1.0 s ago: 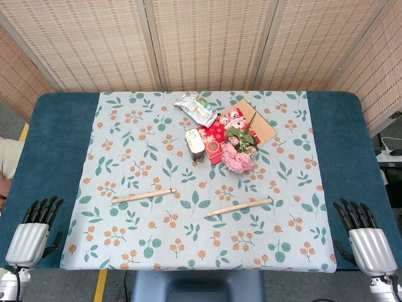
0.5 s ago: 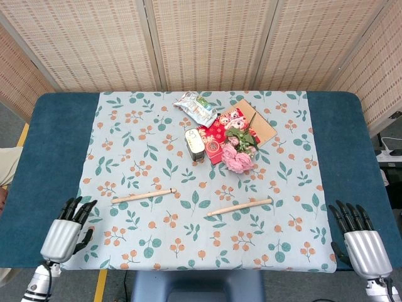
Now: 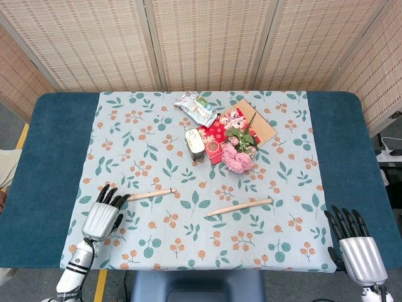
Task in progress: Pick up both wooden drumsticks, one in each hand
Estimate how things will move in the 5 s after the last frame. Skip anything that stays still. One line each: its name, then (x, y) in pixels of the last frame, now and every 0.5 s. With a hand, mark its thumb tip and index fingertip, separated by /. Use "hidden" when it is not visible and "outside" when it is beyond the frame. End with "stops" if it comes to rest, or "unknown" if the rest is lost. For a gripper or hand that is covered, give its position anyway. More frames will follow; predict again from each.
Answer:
wooden drumstick: (143, 196) (143, 196) (143, 196) (142, 196) (144, 193) (139, 199) (135, 196) (136, 197) (136, 197) (135, 195) (135, 188)
wooden drumstick: (240, 207) (240, 207) (240, 207) (240, 207) (240, 207) (240, 207) (240, 207) (239, 207) (240, 208) (240, 208) (229, 208)
left robot hand: (122, 215)/(129, 195) (126, 211)/(133, 193) (129, 206)/(133, 193) (128, 203)/(132, 192) (130, 201)/(133, 191) (124, 206)/(127, 196) (119, 203)/(122, 193) (120, 204)/(124, 194) (120, 203)/(124, 193) (120, 202)/(123, 192) (122, 196)/(124, 186)
right robot hand: (330, 248)/(325, 211) (328, 246)/(323, 210) (327, 245)/(323, 209) (326, 245)/(321, 209) (316, 242)/(308, 207) (267, 224)/(258, 203) (250, 213)/(244, 198) (250, 211)/(244, 196) (249, 212)/(245, 196) (249, 212)/(245, 198) (239, 214)/(237, 200)

